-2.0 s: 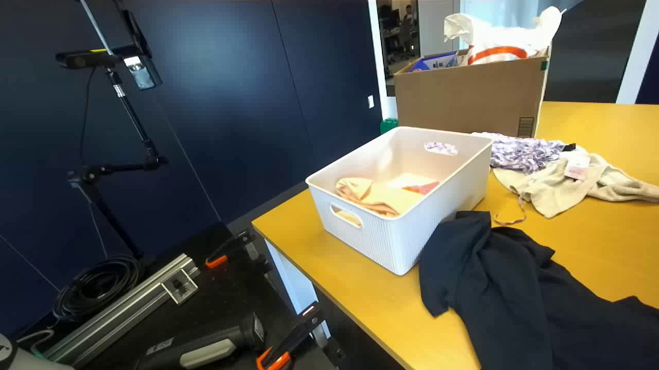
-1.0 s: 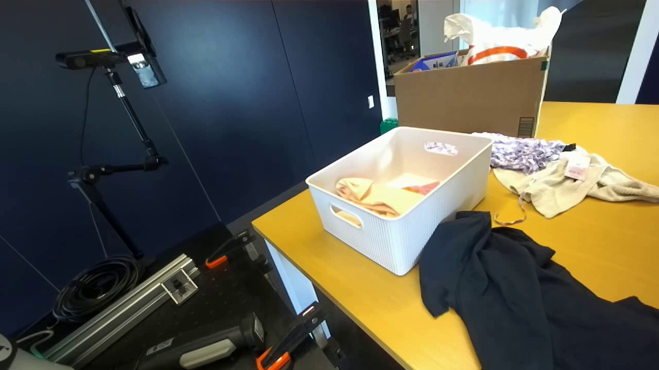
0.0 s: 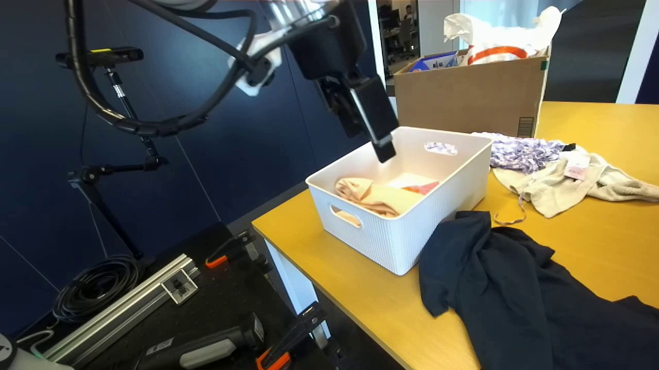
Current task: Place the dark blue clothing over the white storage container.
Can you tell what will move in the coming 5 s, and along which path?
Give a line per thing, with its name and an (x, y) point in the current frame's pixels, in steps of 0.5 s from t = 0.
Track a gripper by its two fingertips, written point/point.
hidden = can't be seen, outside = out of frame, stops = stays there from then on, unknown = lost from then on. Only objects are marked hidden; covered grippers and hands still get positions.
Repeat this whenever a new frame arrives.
gripper: (388, 156)/(357, 135) (460, 204)/(420, 172) (482, 237)/(440, 197) (499, 235)/(451, 199) (550, 252)/(487, 230) (564, 228)/(496, 222) (533, 206)/(473, 199) (531, 211)/(472, 198) (530, 229)/(472, 218) (510, 228)/(460, 221) (524, 242)/(473, 236)

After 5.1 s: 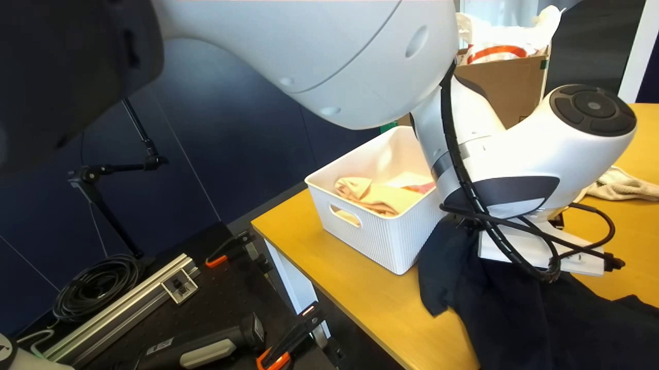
dark blue clothing: (533, 306) (533, 306) (533, 306) (533, 306) (533, 306) (533, 306) (532, 306) (535, 305) (554, 294) (514, 232) (485, 208)
gripper: (523, 240)/(473, 234) (510, 212)/(464, 209) (495, 214)/(452, 210) (521, 226)/(473, 222) (499, 217)/(456, 214) (487, 225)/(454, 222) (478, 225)/(469, 225) (497, 218)/(496, 218) (536, 166)/(534, 166) (474, 58)/(472, 58) (374, 22)/(373, 22)

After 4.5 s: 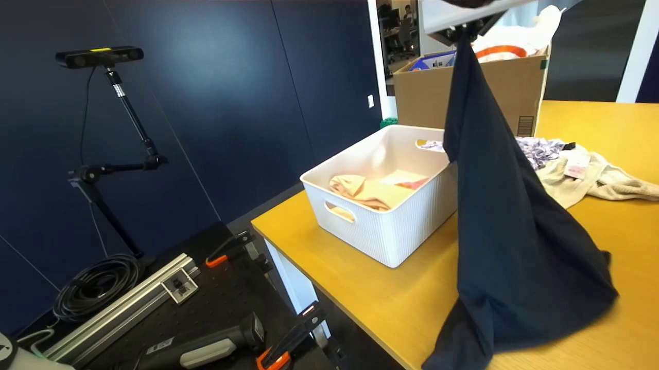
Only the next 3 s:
dark blue clothing: (512, 228) (483, 206) (454, 184) (435, 172) (438, 178) stops
gripper: (467, 52)/(465, 52) (369, 23)/(368, 23) (330, 62)/(329, 63) (317, 102)/(316, 102) (315, 119)/(304, 119) (334, 101)/(307, 100) (378, 88)/(342, 87)

